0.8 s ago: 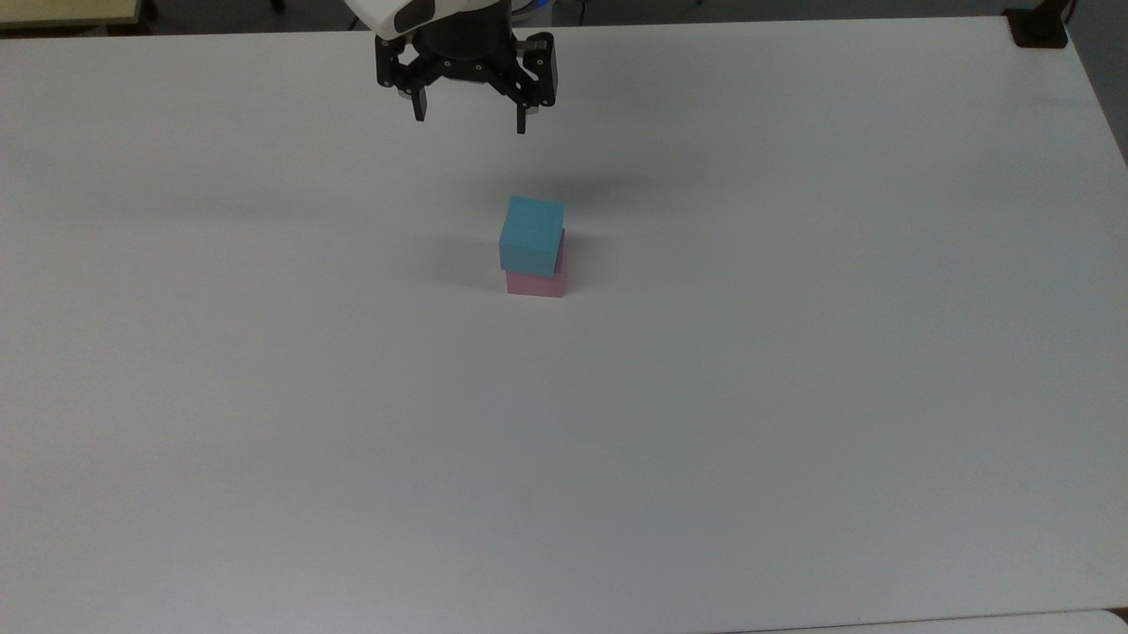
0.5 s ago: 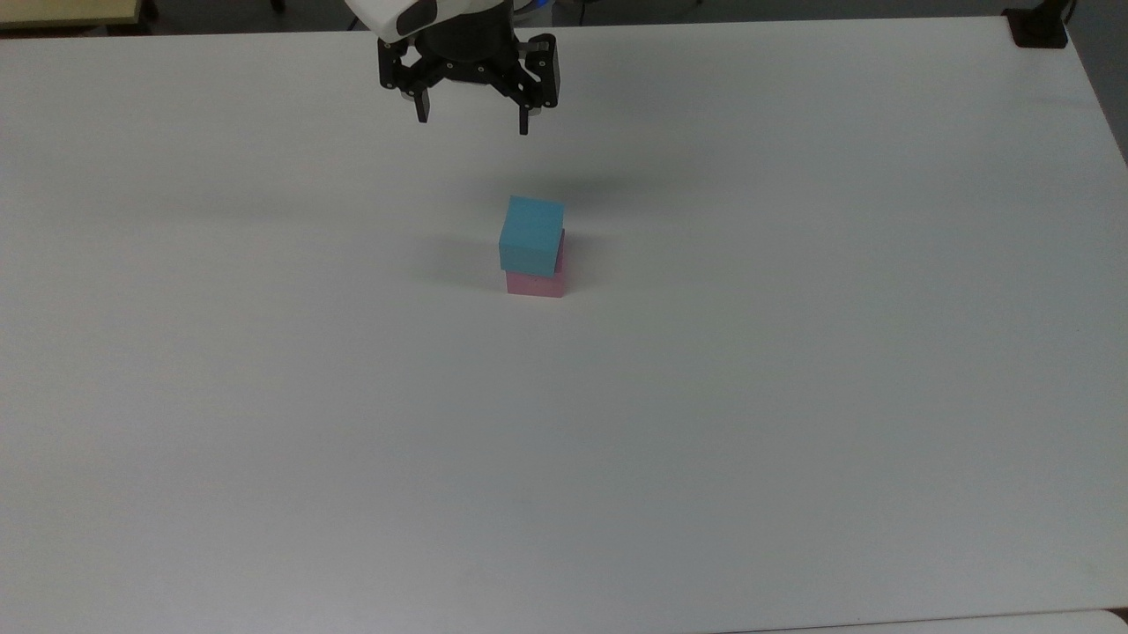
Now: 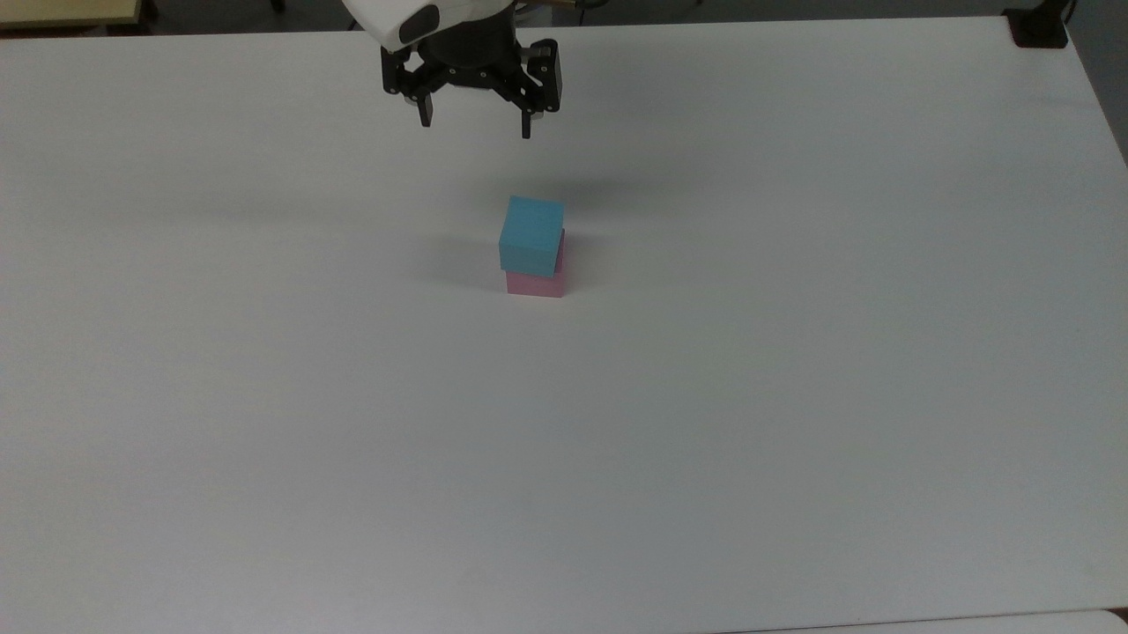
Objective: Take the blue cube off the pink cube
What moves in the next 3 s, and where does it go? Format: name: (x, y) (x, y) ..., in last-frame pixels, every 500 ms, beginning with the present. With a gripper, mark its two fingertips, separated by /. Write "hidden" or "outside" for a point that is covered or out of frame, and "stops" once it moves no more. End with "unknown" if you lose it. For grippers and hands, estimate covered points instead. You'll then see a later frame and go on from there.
blue cube: (530, 236) (530, 236) (530, 237) (522, 245) (451, 301) (451, 377) (455, 386)
gripper: (432, 120)/(522, 130) (481, 189)/(564, 194) (504, 226)/(583, 233) (504, 234)/(552, 238) (429, 299)/(479, 304) (427, 364)/(485, 368) (407, 290)/(497, 298)

